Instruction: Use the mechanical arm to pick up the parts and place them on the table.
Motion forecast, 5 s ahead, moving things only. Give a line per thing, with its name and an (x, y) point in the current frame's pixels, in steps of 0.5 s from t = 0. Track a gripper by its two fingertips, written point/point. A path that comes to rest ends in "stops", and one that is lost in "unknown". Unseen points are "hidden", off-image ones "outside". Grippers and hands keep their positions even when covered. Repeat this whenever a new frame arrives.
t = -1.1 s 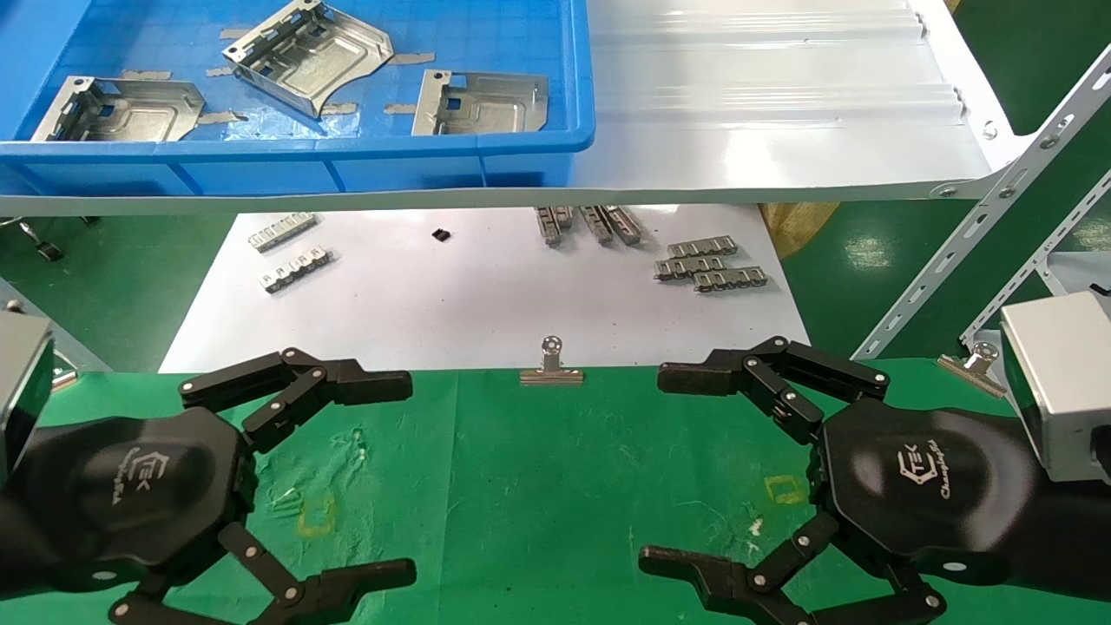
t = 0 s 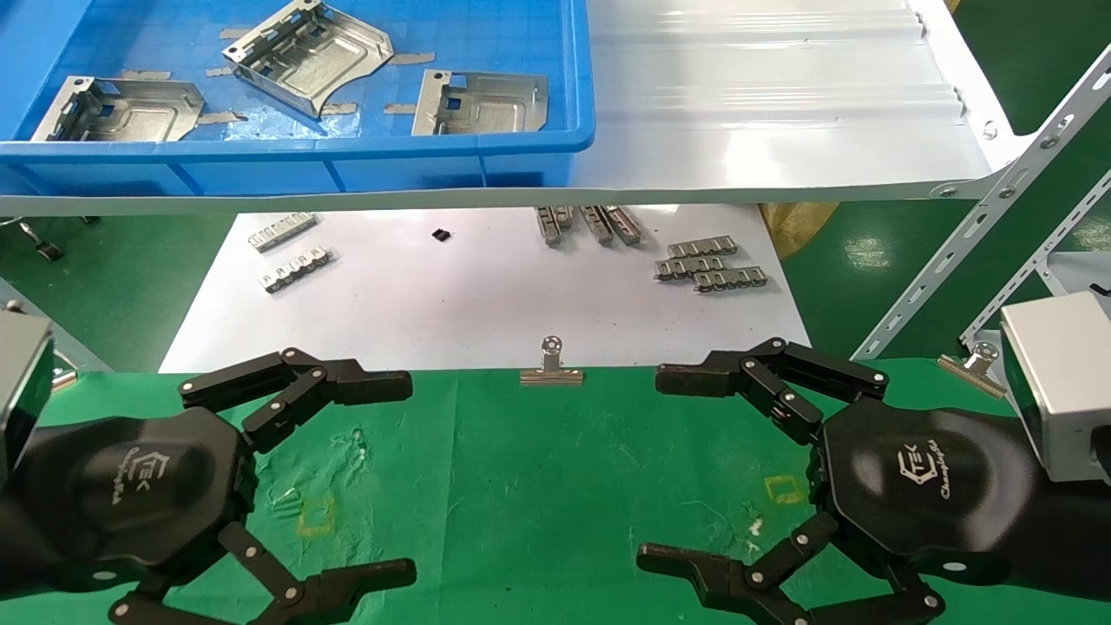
stamped metal bracket: (309, 56) (309, 56) (309, 56) (309, 56) (309, 56) (309, 56) (309, 56) (309, 55) (318, 41) (346, 41) (329, 240)
left gripper: (410, 385)/(413, 571) (410, 385)/(413, 571) (410, 385)/(413, 571) (385, 258)/(406, 414) (353, 69)/(376, 126) (319, 9)/(337, 28) (301, 20)/(318, 41) (298, 25)/(309, 35) (294, 18)/(298, 24) (314, 35)/(317, 37) (322, 208)/(324, 220)
right gripper: (658, 379)/(639, 556) (641, 394)/(623, 529) (626, 425)/(615, 486) (620, 443)/(617, 465) (620, 446)/(618, 462) (620, 444)/(617, 463) (626, 424)/(618, 487) (639, 395)/(623, 526) (656, 379)/(636, 553) stops

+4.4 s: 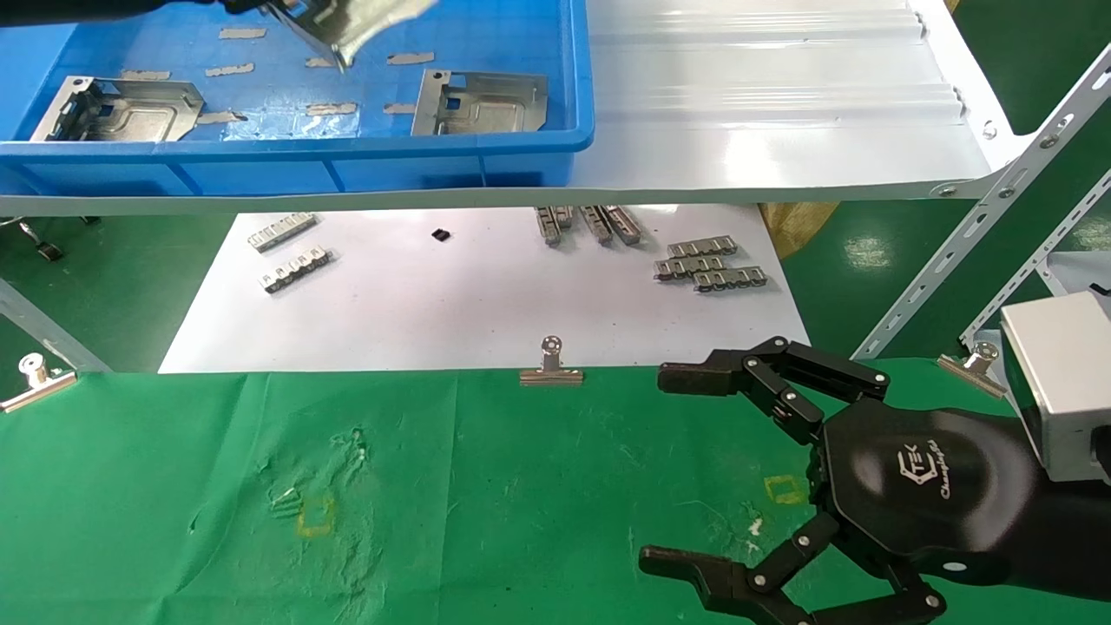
stamped metal bracket: (349, 2) (332, 200) (316, 398) (304, 514) stops
left gripper: (312, 0)/(316, 0) (320, 173)/(323, 183) (328, 346)/(329, 366) (331, 448)/(331, 473) (332, 429)/(333, 465) (341, 392)/(346, 455) (346, 364)/(359, 448) (351, 337)/(373, 441) (373, 333)/(394, 450) (392, 349)/(408, 493) (415, 399)/(417, 601)

